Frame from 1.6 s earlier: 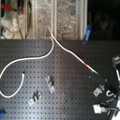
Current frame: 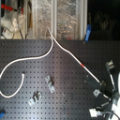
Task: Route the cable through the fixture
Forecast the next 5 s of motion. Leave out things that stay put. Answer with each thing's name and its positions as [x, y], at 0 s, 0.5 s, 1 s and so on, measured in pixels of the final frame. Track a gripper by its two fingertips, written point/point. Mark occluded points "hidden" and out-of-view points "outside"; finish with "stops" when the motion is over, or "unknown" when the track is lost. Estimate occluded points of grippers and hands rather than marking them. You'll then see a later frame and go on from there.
white cable with red mark: [50, 61] [50, 61] [50, 61] [50, 61] [49, 60] [49, 60] [49, 59] [49, 59] [49, 58] stops
robot gripper: [105, 96]/[107, 93] [105, 95]/[107, 93] [104, 94]/[107, 92] [104, 94]/[106, 92] [102, 93]/[105, 90] [101, 91]/[104, 89] [101, 90]/[103, 88] [100, 89]/[103, 87] [100, 87]/[102, 85] [99, 87]/[102, 85] [98, 86]/[101, 85]

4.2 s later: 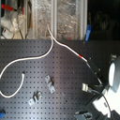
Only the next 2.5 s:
robot gripper: [100, 87]/[102, 85] [99, 87]/[102, 85] [98, 86]/[101, 85] [97, 86]/[100, 85] [97, 85]/[100, 84] [97, 84]/[100, 83]

